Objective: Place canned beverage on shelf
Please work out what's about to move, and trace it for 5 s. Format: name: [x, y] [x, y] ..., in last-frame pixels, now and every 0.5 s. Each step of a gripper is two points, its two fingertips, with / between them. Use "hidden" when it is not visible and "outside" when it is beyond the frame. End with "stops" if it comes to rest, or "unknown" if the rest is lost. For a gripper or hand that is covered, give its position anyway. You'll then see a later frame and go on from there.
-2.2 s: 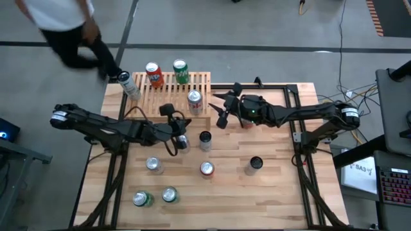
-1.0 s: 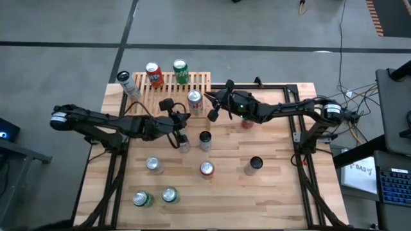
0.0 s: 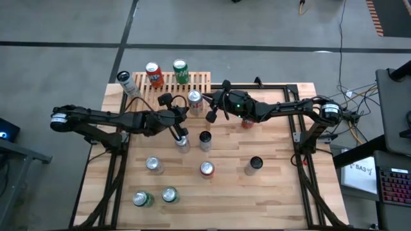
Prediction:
robot's left gripper: [188, 107]/[188, 107] [188, 106]/[188, 106] [187, 103]/[187, 103] [186, 103]/[186, 103] [186, 103]/[186, 103] [183, 101]/[183, 101] [189, 112]/[189, 112] [190, 107]/[190, 107] [188, 104]/[188, 104] [186, 106]/[186, 106] [181, 112]/[181, 112]
robot's right gripper: [201, 96]/[202, 95] [201, 97]/[201, 96] [201, 98]/[202, 97] [201, 100]/[201, 99] [201, 101]/[202, 101] [206, 100]/[207, 99] [209, 101]/[209, 100] [209, 102]/[209, 101] [208, 106]/[209, 106] [202, 117]/[202, 116] [196, 112]/[196, 111]

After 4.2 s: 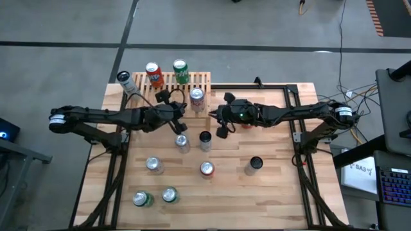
silver Diet Coke can: [197, 100] [197, 100] [197, 100] [197, 100] [197, 100] [197, 99] [198, 96] [198, 94] [198, 94] [198, 94] [200, 90]
robot's left gripper: [186, 104]/[186, 104] [184, 107]/[184, 107] [178, 113]/[178, 113] [177, 113]/[177, 113] [178, 113]/[178, 113] [178, 113]/[178, 113] [178, 113]/[178, 113] [180, 112]/[180, 112] [190, 107]/[190, 107] [194, 103]/[194, 103] [196, 96]/[196, 96]
robot's right gripper: [208, 115]/[208, 114] [199, 114]/[199, 113] [196, 111]/[196, 110] [195, 111]/[195, 110] [191, 111]/[191, 111] [191, 108]/[191, 107] [192, 103]/[192, 102] [197, 104]/[198, 103] [206, 105]/[207, 105] stops

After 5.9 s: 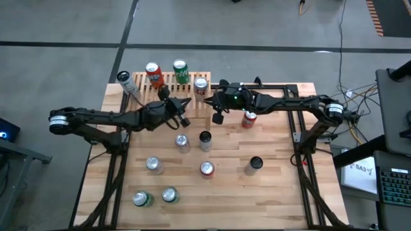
robot's left gripper: [191, 99]/[191, 99] [189, 99]/[189, 99] [188, 105]/[188, 105] [189, 115]/[189, 115] stops
robot's right gripper: [203, 102]/[204, 101] [202, 95]/[202, 94] [201, 96]/[201, 95] [198, 96]/[198, 95] [199, 92]/[199, 92] [202, 97]/[202, 96] [203, 93]/[203, 92] [203, 91]/[203, 90] [203, 95]/[203, 95] [203, 95]/[203, 94] [203, 91]/[203, 90]

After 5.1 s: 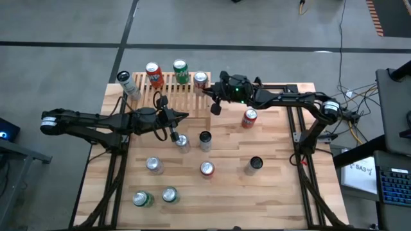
robot's left gripper: [188, 114]/[188, 114] [188, 114]/[188, 114] [188, 114]/[188, 114] [188, 114]/[188, 114] [188, 114]/[188, 114] [195, 113]/[195, 113] [201, 101]/[201, 101] [203, 96]/[203, 96] [202, 92]/[202, 92] [200, 87]/[200, 87] [199, 85]/[199, 85]
robot's right gripper: [202, 91]/[203, 90] [202, 92]/[203, 91] [201, 89]/[201, 88] [202, 86]/[202, 85] [202, 85]/[202, 84] [206, 86]/[207, 85] [217, 90]/[217, 89] [218, 92]/[218, 91] [219, 93]/[219, 92] stops

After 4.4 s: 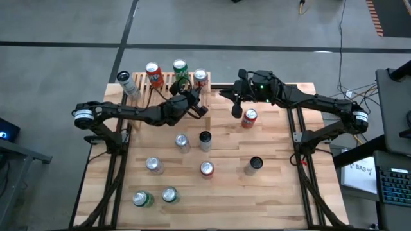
robot's left gripper: [200, 88]/[200, 88] [199, 85]/[199, 85] [198, 84]/[198, 84] [196, 90]/[196, 90] [183, 94]/[183, 94] [176, 97]/[176, 97] stops
robot's right gripper: [219, 94]/[219, 93] [219, 95]/[219, 95] [219, 97]/[220, 96] [214, 99]/[214, 98] [205, 93]/[205, 92] [198, 87]/[198, 86] [199, 84]/[199, 83] [200, 82]/[200, 82] [199, 82]/[200, 81] [202, 84]/[202, 83] [206, 81]/[207, 80]

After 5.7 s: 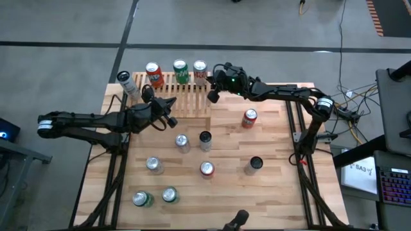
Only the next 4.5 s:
robot's left gripper: [176, 98]/[176, 98] [176, 98]/[176, 98] [176, 98]/[176, 98] [176, 98]/[176, 98] [182, 110]/[182, 110] [180, 133]/[180, 133] [177, 163]/[177, 163] [163, 189]/[163, 189] [165, 193]/[165, 199] [167, 185]/[168, 204]
robot's right gripper: [206, 79]/[207, 78] [202, 81]/[203, 81] [203, 79]/[204, 78] [204, 81]/[204, 81] [207, 100]/[207, 99] [211, 123]/[211, 122] [213, 131]/[213, 130] [217, 135]/[217, 134] [222, 149]/[222, 148] [225, 157]/[225, 156]

